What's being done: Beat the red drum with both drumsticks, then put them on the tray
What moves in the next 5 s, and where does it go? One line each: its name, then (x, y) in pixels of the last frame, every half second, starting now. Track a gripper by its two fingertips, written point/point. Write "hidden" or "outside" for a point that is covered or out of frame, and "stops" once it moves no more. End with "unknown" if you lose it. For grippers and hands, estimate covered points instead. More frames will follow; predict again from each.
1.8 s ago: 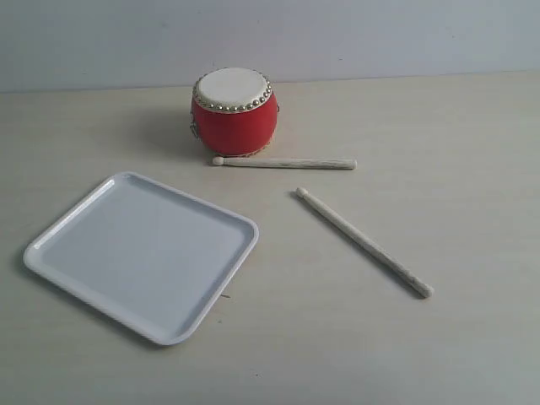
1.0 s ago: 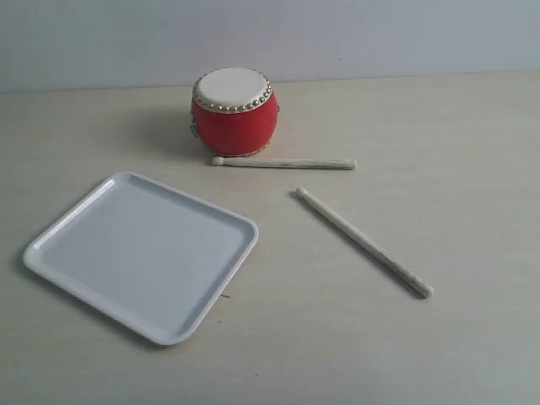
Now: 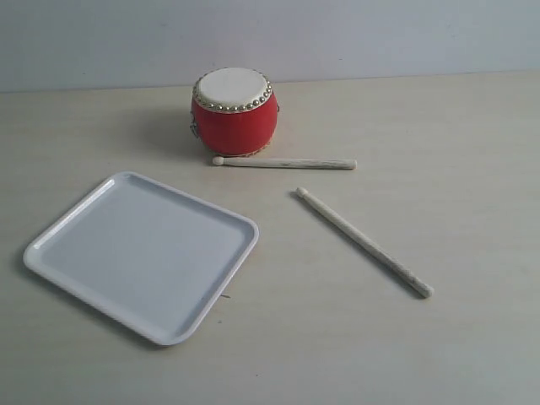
wooden drumstick: (284, 164) (284, 164) (284, 164) (284, 164) (284, 164) (284, 164) (284, 164) (284, 164) (284, 164) (256, 138) (221, 106)
robot's right gripper: outside outside (394, 84)/(394, 84) (345, 131)/(345, 131) (341, 149)/(341, 146) (334, 172)/(333, 152) (333, 174)/(332, 154) (333, 176)/(331, 156) (333, 178)/(331, 158) (334, 173)/(332, 164) (326, 163)/(323, 154)

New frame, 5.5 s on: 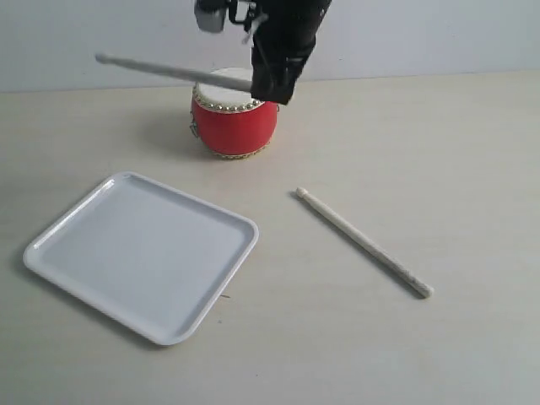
wooden drumstick: (186, 74) (191, 70) (195, 66) (200, 62) (200, 62) (201, 56) (183, 52) (164, 51) (160, 51) (158, 51) (151, 54)
robot's left gripper: outside outside outside outside outside (24, 53)/(32, 51) (156, 66)/(197, 75) (155, 51)/(198, 57) (164, 66)/(187, 65) (169, 67)/(189, 67) (177, 66)/(185, 66)
robot's right gripper: (257, 98)/(258, 87) (202, 55)/(208, 46) (245, 113)/(249, 109) (233, 125)/(235, 119) (232, 122)/(234, 116) (226, 115)/(229, 110) (212, 106)/(215, 102) (186, 110)/(189, 106) (179, 111)/(183, 106) (180, 111)/(183, 107) (173, 115)/(177, 110)

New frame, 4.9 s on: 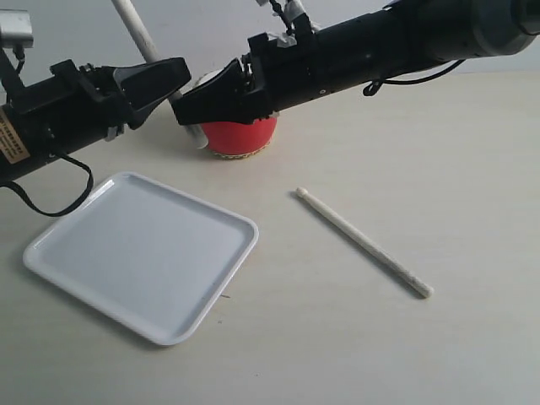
wooden drumstick: (150, 54) (153, 53) (157, 51) (159, 50) (154, 47) (146, 44) (150, 45) (150, 42) (142, 38) (135, 40) (135, 41)
robot's left gripper: (170, 67)/(186, 66) (178, 66)/(186, 65) (178, 71)/(186, 70) (190, 66)/(198, 66) (176, 62)/(184, 61) (175, 61)/(183, 59) (177, 60)/(184, 58) (171, 64)/(180, 63) (159, 60)/(169, 60) stops
robot's right gripper: (173, 115)/(176, 111) (173, 115)/(177, 110) (163, 112)/(178, 98) (163, 112)/(178, 99) (188, 105)/(201, 99) (194, 113)/(194, 113) (167, 129)/(167, 129) (236, 134)/(236, 134) (377, 191)/(377, 191) (386, 263)/(399, 253) (376, 270)/(400, 252)

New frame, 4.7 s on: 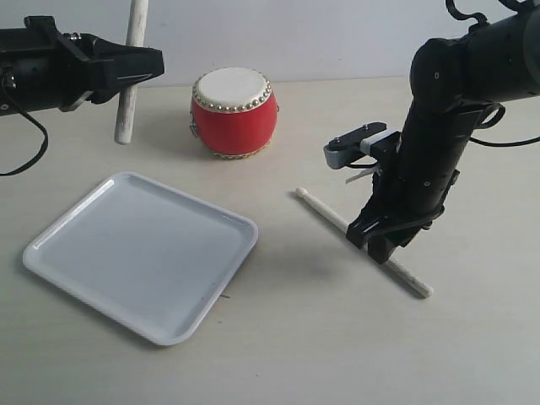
wooden drumstick: (135, 40) (136, 42) (137, 42) (123, 40) (86, 0) hidden (57, 78) (89, 76) (121, 75) (134, 64) (139, 65)
wooden drumstick: (364, 242) (364, 242) (364, 242) (356, 185) (354, 68) (350, 56) (357, 73) (339, 79) (322, 86) (315, 89) (315, 89)
robot's left gripper: (155, 61)/(165, 61) (156, 63)/(166, 64) (156, 65)/(166, 65) (144, 74)/(155, 76) (101, 4)/(114, 5) outside (41, 104)/(52, 110) (87, 94)/(96, 103) (103, 114)/(110, 122) (119, 112)/(126, 119) (132, 138)/(139, 144)
robot's right gripper: (374, 262)/(397, 245) (376, 271)/(399, 254) (375, 276)/(395, 261) (376, 242)/(386, 236) (371, 103)/(382, 96) (371, 92)/(380, 84) (380, 104)/(389, 96) (348, 104)/(356, 97) (334, 113)/(342, 106) stops

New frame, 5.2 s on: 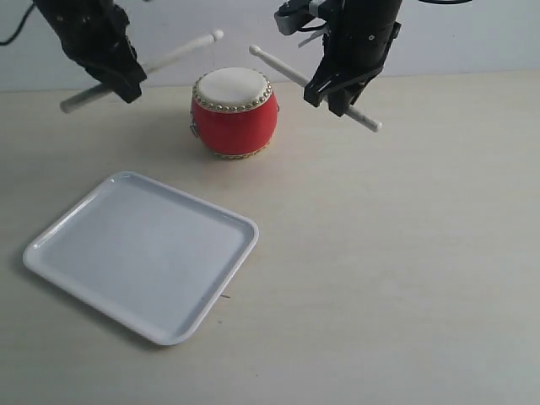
wooden drumstick: (142, 71) (128, 53) (121, 42) (120, 38) (121, 37) (137, 55) (144, 62) (121, 24) (107, 0) stops
wooden drumstick: (315, 89) (318, 28) (306, 59) (297, 59) (295, 54) (312, 27) (323, 0) (321, 0) (311, 38) (293, 102) (311, 0)
robot's left gripper: (124, 91)/(132, 98) (109, 75)/(118, 82) (103, 65)/(112, 72) (104, 61)/(114, 68) (105, 59)/(115, 66) (120, 60)/(130, 66) (131, 147)/(139, 152) (106, 20)/(117, 26) stops
robot's right gripper: (336, 114)/(344, 107) (332, 81)/(341, 74) (314, 109)/(322, 104) (317, 37)/(328, 32) (308, 151)/(316, 146) (324, 11)/(335, 5) (323, 21)/(333, 15) (323, 22)/(333, 16) (319, 40)/(330, 34) (307, 154)/(315, 149) (317, 14)/(328, 9)

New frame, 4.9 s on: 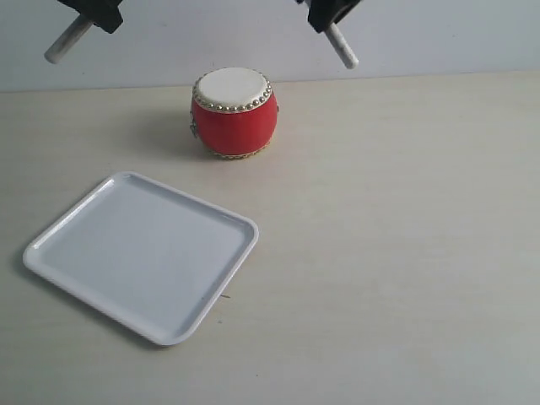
wooden drumstick: (107, 0) (107, 0) (107, 0) (156, 103) (146, 76) (127, 23) (142, 58) (155, 86) (100, 0) (91, 0) (94, 9)
wooden drumstick: (310, 0) (313, 0) (313, 0) (313, 1) (302, 42) (297, 62) (323, 0) (334, 0) (291, 54) (290, 53) (300, 23)
robot's left gripper: (106, 20)/(116, 27) (106, 20)/(116, 27) (106, 20)/(116, 27) (149, 127)/(158, 131) (139, 96)/(149, 100) (122, 31)/(132, 36) (141, 123)/(150, 126) (149, 157)/(158, 160) (113, 11)/(124, 16) (107, 3)/(118, 8) (106, 35)/(117, 39)
robot's right gripper: (315, 28)/(325, 23) (316, 23)/(327, 17) (316, 24)/(326, 19) (316, 26)/(326, 21) (313, 38)/(324, 32) (300, 168)/(309, 164) outside outside (295, 122)/(304, 118) (295, 128)/(303, 124) (301, 58)/(311, 53)

